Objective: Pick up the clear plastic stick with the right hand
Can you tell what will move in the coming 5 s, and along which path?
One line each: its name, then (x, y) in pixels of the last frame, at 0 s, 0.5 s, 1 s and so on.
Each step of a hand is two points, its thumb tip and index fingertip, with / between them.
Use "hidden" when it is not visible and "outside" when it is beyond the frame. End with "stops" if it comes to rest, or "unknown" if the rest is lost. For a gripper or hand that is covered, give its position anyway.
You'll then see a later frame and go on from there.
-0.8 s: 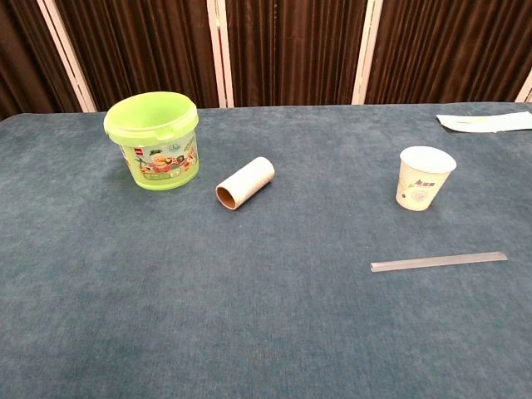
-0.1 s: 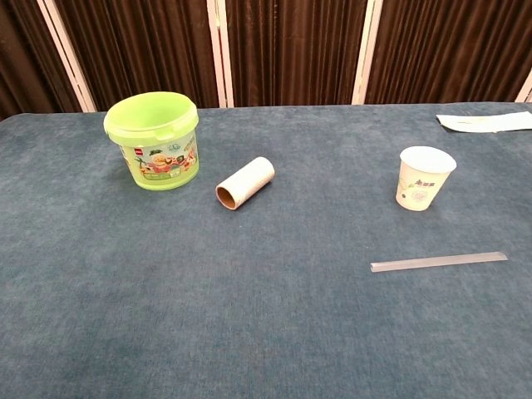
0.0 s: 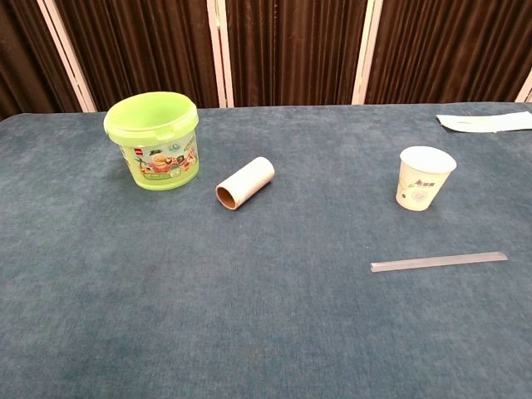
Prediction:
clear plastic straw: (439, 262) (439, 262) (439, 262) (439, 262) (439, 262) (439, 262) (439, 262) (437, 263) (436, 259) (459, 197) (479, 109)
right robot hand: outside outside outside (497, 282)/(486, 252) (478, 273)/(471, 251) (461, 265)/(457, 252) (454, 267)/(451, 258) (445, 269)/(442, 260) (440, 264)/(437, 255) (464, 203)/(461, 193) (484, 119)/(483, 109)

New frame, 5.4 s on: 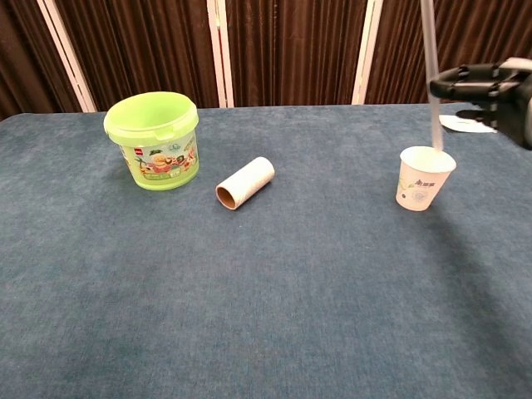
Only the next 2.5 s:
clear plastic straw: (432, 72) (427, 63) (441, 72) (449, 98) (438, 120) (402, 152)
right robot hand: (431, 87)/(435, 81) (422, 81)/(428, 76) (435, 87)/(442, 82) (444, 107)/(452, 101) (440, 124)/(446, 117) (431, 136)/(436, 126)

